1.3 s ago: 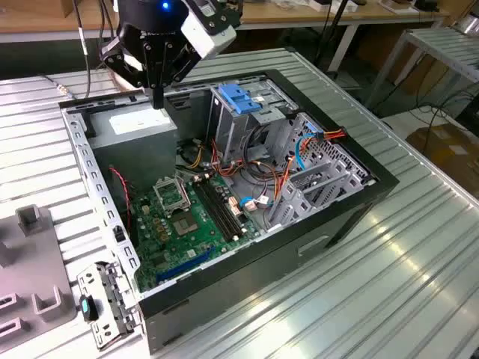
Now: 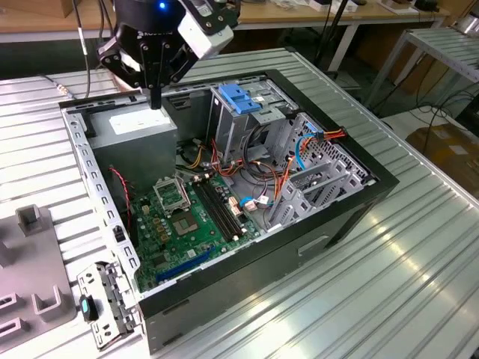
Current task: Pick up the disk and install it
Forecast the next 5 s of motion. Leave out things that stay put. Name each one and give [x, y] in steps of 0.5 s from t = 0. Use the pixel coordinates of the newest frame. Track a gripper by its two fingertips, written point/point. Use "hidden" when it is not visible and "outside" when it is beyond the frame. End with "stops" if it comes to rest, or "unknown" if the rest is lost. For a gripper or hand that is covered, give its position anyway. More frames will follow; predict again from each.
gripper: [157, 107]/[157, 107] [156, 107]/[156, 108] [155, 108]/[154, 108] [152, 108]/[151, 108] [150, 109]/[150, 109] [148, 109]/[148, 109] [147, 109]/[146, 109] [145, 110]/[144, 110] [143, 110]/[143, 110] [141, 110]/[141, 111] [139, 111]/[139, 111]

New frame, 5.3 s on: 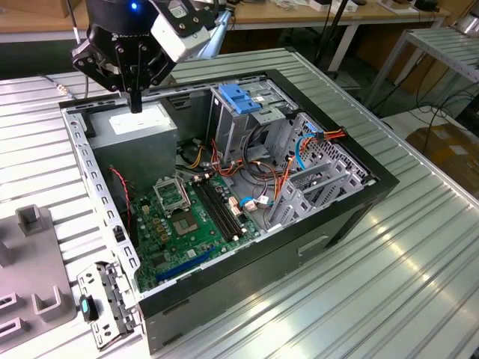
gripper: [138, 111]/[138, 111] [137, 111]/[136, 112] [135, 112]/[134, 112] [132, 112]/[132, 112] [130, 113]/[129, 113] [128, 113]/[128, 113] [126, 114]/[126, 114] [125, 114]/[124, 114] [122, 114]/[122, 114] stops

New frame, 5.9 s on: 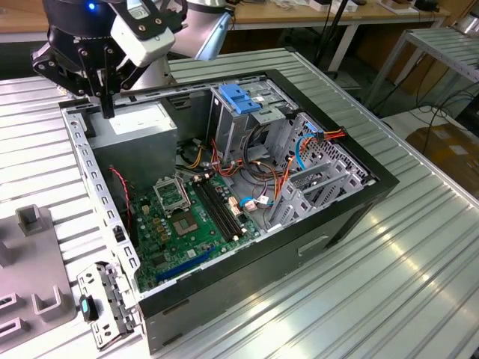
gripper: [109, 116]/[108, 116] [100, 118]/[99, 118] [92, 119]/[91, 119] [84, 120]/[84, 120] [74, 122]/[74, 122] [66, 124]/[66, 124] [58, 125]/[57, 125] [50, 127]/[49, 127] [42, 128]/[42, 128] [33, 130]/[33, 130] [25, 131]/[25, 131]

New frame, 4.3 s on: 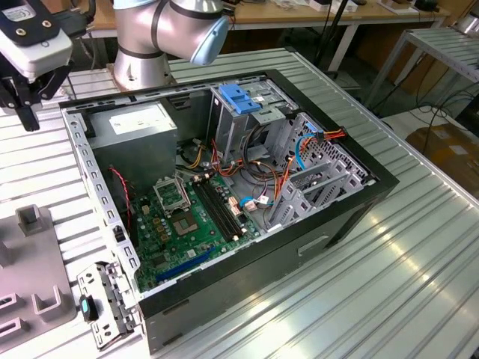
gripper: [37, 129]/[36, 129] [29, 131]/[28, 131] [20, 133]/[19, 133] [7, 135]/[6, 135] outside outside outside outside outside outside outside

